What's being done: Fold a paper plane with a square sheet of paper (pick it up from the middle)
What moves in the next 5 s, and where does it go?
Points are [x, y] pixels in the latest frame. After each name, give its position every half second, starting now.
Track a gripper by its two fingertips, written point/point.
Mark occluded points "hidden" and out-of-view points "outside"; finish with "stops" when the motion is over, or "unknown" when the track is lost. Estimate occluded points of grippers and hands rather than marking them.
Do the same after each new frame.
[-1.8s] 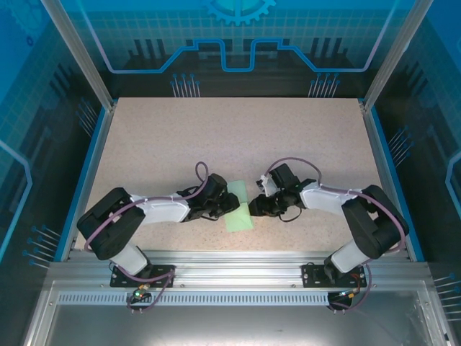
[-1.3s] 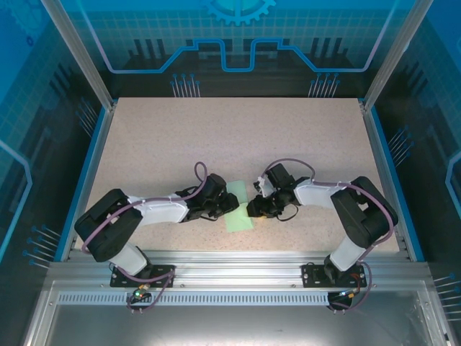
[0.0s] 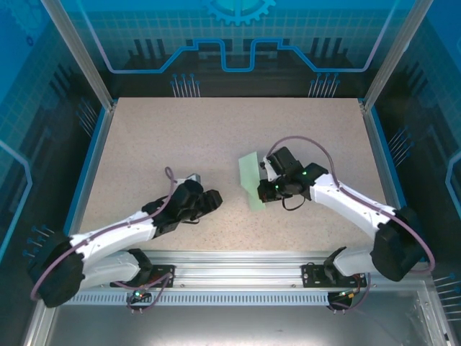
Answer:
light green paper sheet: [251, 181] [250, 191] [247, 197] [243, 200] [239, 202] stops
robot's left gripper: [210, 202]/[219, 198] [183, 208]/[195, 201] [170, 214]/[182, 206] [211, 209]/[219, 206] [229, 210]/[235, 208] [228, 210]/[234, 209] [226, 211]/[231, 210] stops
robot's right gripper: [261, 195]/[261, 195] [264, 195]/[264, 195] [222, 219]/[229, 216] [251, 203]/[259, 203] [252, 206]/[260, 207] [251, 210]/[259, 211] [247, 204]/[255, 205] [244, 207]/[253, 207] [241, 206]/[249, 206] [240, 202]/[247, 203] [236, 196]/[243, 197]

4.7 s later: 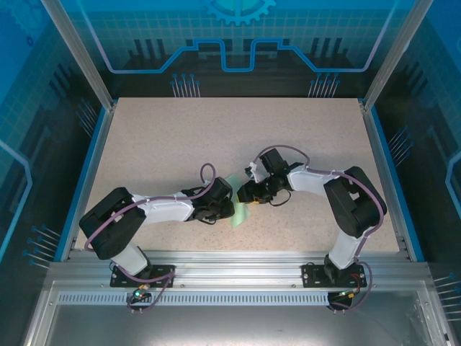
robot's left gripper: [225, 212]/[230, 211] [225, 212]/[230, 211] [219, 211]/[229, 210] [227, 221]/[243, 230] [239, 216]/[256, 227] [239, 217]/[246, 221] [242, 217]/[242, 217] [238, 215]/[238, 215] [238, 215]/[238, 215] [234, 211]/[234, 211] [231, 208]/[231, 208]
robot's right gripper: [238, 201]/[245, 202] [237, 197]/[242, 197] [245, 205]/[245, 205] [245, 204]/[245, 204] [245, 203]/[245, 203] [245, 204]/[246, 204] [246, 202]/[249, 204] [248, 188]/[251, 188] [239, 190]/[242, 190] stops

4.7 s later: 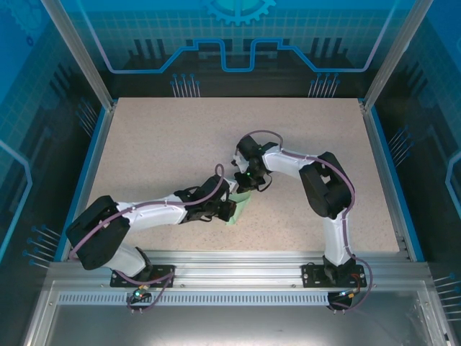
robot's right gripper: [239, 192]/[241, 191] [239, 192]/[241, 191] [238, 192]/[241, 191] [239, 190]/[242, 190] [242, 183]/[245, 183] [242, 188]/[244, 188] [241, 188]/[244, 188] [241, 188]/[244, 188] [243, 184]/[246, 185] [244, 202]/[245, 202] [235, 207]/[236, 208]

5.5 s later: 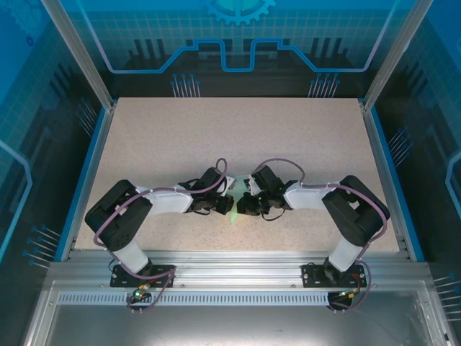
robot's right gripper: [238, 211]/[239, 211] [233, 211]/[235, 211] [236, 215]/[237, 215] [232, 216]/[234, 217] [231, 219]/[233, 220] [230, 223]/[232, 223] [241, 206]/[243, 206] [241, 208]/[243, 208] [243, 199]/[245, 200] [246, 196]/[248, 197] [248, 196]/[250, 197]

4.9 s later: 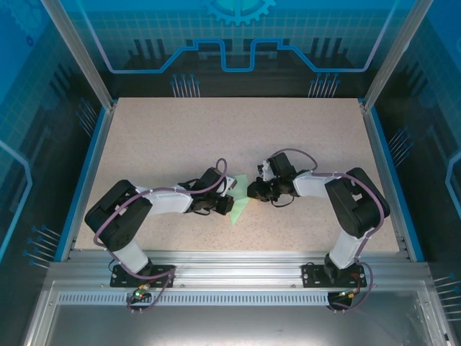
robot's left gripper: [230, 205]/[231, 205] [230, 205]/[231, 205] [229, 205]/[231, 206] [225, 194]/[232, 196] [232, 204]/[234, 204] stops
robot's right gripper: [247, 195]/[249, 196] [249, 192]/[251, 193] [246, 195]/[248, 196] [246, 195]/[248, 195] [246, 195]/[248, 195] [242, 191]/[244, 192] [241, 200]/[243, 201] [240, 208]/[242, 208] [236, 210]/[238, 211] [232, 215]/[234, 215] [229, 220]/[231, 220]

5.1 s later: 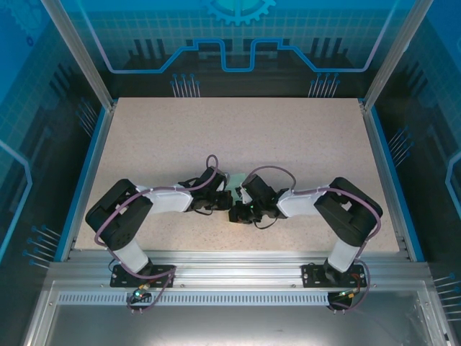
robot's left gripper: [229, 203]/[230, 203] [229, 203]/[230, 203] [229, 203]/[230, 203] [228, 203]/[230, 203] [225, 197]/[230, 197] [227, 202]/[230, 202] [225, 204]/[227, 204] [225, 204]/[227, 204] [222, 202]/[229, 203] [227, 214]/[238, 217] [227, 216]/[239, 219]
robot's right gripper: [229, 219]/[231, 219] [239, 198]/[241, 199] [241, 198]/[244, 198] [243, 194]/[245, 194] [244, 189]/[251, 191] [245, 195]/[252, 197] [241, 197]/[249, 199] [234, 195]/[239, 196] [238, 201]/[239, 201] stops

